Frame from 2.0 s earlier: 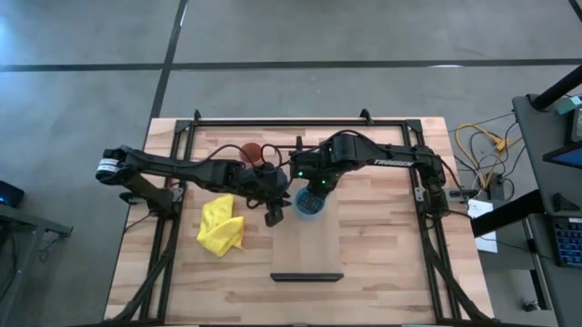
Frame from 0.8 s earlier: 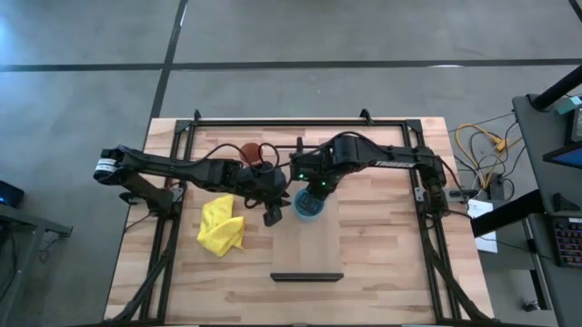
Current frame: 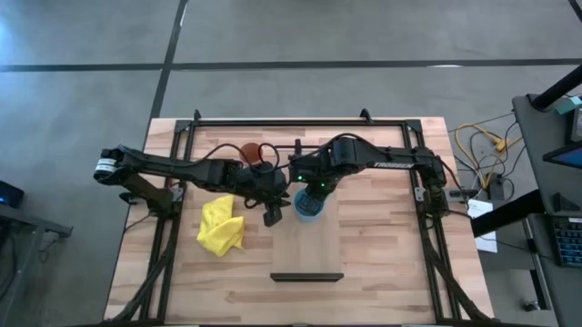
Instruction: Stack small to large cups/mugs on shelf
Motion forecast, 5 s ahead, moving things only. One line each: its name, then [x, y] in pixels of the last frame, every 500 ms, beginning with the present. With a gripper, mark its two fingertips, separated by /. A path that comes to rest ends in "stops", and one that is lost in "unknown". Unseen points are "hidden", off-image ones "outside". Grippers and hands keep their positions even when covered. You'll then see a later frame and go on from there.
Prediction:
robot's left gripper: [293, 196]/[294, 202] [292, 196]/[293, 202] [271, 187]/[272, 193] [250, 173]/[252, 179] [248, 177]/[250, 183] [248, 177]/[251, 183] [248, 177]/[251, 183] [249, 177]/[251, 183] [249, 168]/[251, 174] [254, 167]/[256, 174] [254, 167]/[256, 173]
robot's right gripper: [313, 194]/[315, 191] [312, 196]/[315, 191] [312, 197]/[315, 193] [316, 205]/[318, 201] [317, 187]/[317, 187] [324, 189]/[324, 189] [324, 196]/[324, 196] [325, 184]/[325, 184] [327, 164]/[327, 164] [329, 177]/[329, 177] [334, 194]/[334, 194]

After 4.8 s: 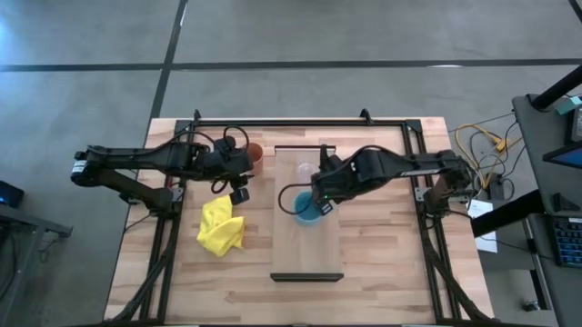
robot's left gripper: [254, 167]/[256, 173] [254, 167]/[256, 173] [254, 167]/[256, 173] [254, 167]/[256, 173] [247, 162]/[250, 167] [248, 156]/[251, 162] [262, 155]/[264, 160] [262, 155]/[264, 160] [261, 158]/[262, 158] [256, 161]/[256, 161] [242, 160]/[242, 160]
robot's right gripper: [333, 190]/[333, 190] [332, 198]/[332, 198] [329, 202]/[329, 202] [329, 202]/[329, 202] [328, 171]/[328, 171] [328, 164]/[328, 164] [328, 164]/[328, 164] [328, 164]/[328, 164] [328, 164]/[328, 164] [328, 164]/[328, 164] [329, 155]/[329, 155]

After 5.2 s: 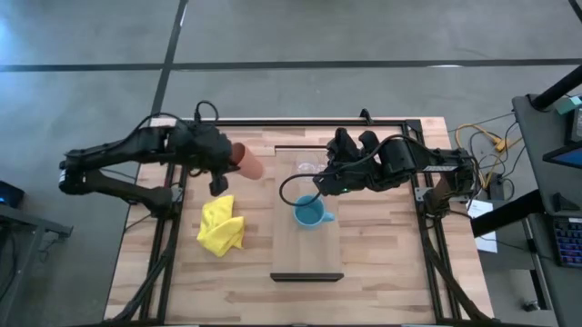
terracotta cup: [244, 161] [253, 183] [266, 213] [281, 234] [290, 239] [300, 243] [304, 244] [304, 244] [305, 245] stops
robot's left gripper: [240, 165]/[240, 165] [244, 189]/[244, 189] [251, 220]/[251, 220] [266, 241]/[266, 241] [287, 252]/[287, 252] [296, 254]/[296, 254] [295, 254]/[295, 254] [295, 255]/[295, 255] [295, 255]/[295, 255] [299, 257]/[299, 257] [301, 257]/[301, 257]
robot's right gripper: [329, 155]/[329, 155] [329, 155]/[329, 155] [329, 154]/[329, 154] [329, 154]/[329, 154] [338, 148]/[338, 148] [345, 154]/[345, 154] [353, 219]/[353, 219] [330, 252]/[330, 252] [329, 252]/[329, 252] [325, 255]/[325, 255] [325, 254]/[325, 254]

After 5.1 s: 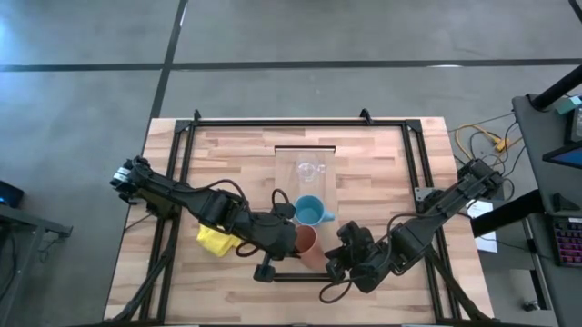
robot's left gripper: [301, 257]/[301, 257] [302, 258]/[302, 258] [303, 259]/[303, 259] [305, 257]/[304, 261] [308, 258]/[306, 262] [308, 258]/[307, 263] [313, 262]/[312, 267] [312, 264]/[311, 269] [312, 265]/[310, 270] [303, 253]/[301, 259] [277, 233]/[275, 238]
robot's right gripper: [325, 254]/[325, 254] [322, 253]/[322, 253] [319, 252]/[319, 252] [319, 251]/[319, 251] [319, 252]/[319, 252] [319, 252]/[319, 252] [319, 252]/[319, 252] [322, 250]/[322, 250] [325, 253]/[325, 253] [336, 248]/[336, 248] [340, 242]/[340, 242]

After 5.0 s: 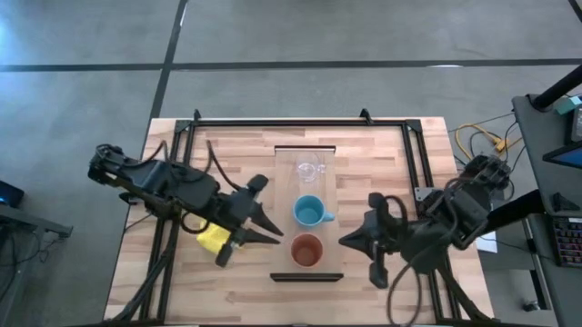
robot's left gripper: [277, 233]/[275, 238] [247, 214]/[245, 220] [230, 185]/[228, 191] [220, 170]/[219, 175] [214, 154]/[213, 159] [214, 160]/[213, 165] [221, 164]/[221, 168] [225, 170]/[225, 173] [219, 171]/[219, 174] [216, 172]/[216, 175] [224, 177]/[224, 180]
robot's right gripper: [340, 242]/[340, 242] [349, 232]/[349, 232] [344, 207]/[344, 207] [321, 178]/[321, 178] [329, 148]/[329, 148] [333, 155]/[333, 155] [355, 160]/[355, 160] [366, 166]/[366, 166] [367, 173]/[367, 173] [369, 175]/[369, 175] [372, 173]/[372, 173]

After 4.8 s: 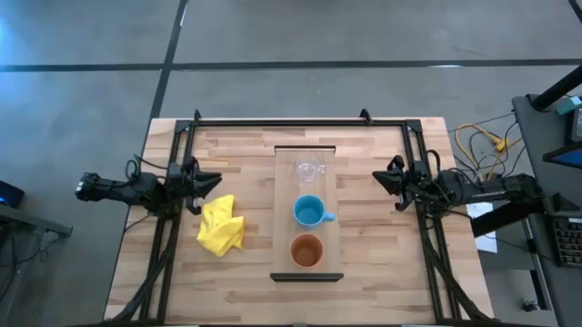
robot's left gripper: [220, 175]/[220, 178] [224, 175]/[225, 178] [223, 171]/[224, 174] [218, 163]/[220, 165] stops
robot's right gripper: [372, 173]/[372, 173] [371, 174]/[371, 174] [364, 181]/[364, 181] [362, 187]/[362, 187] stops

